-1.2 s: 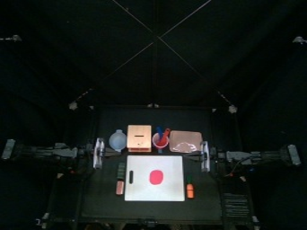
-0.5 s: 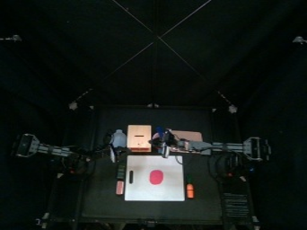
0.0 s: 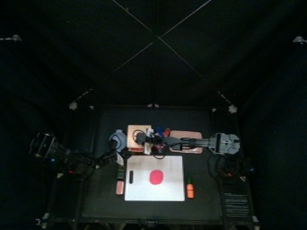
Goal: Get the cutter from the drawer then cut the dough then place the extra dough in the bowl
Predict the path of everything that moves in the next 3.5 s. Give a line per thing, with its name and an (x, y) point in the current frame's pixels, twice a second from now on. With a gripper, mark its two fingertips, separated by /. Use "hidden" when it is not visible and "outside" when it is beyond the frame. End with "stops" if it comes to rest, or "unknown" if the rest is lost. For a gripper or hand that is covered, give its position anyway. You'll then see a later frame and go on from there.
left gripper: (128, 150)/(132, 156) (132, 151)/(141, 154) (135, 152)/(142, 154) (136, 152)/(142, 153) (137, 151)/(141, 152) (138, 152)/(140, 152) (138, 154)/(140, 154) (138, 158)/(141, 158)

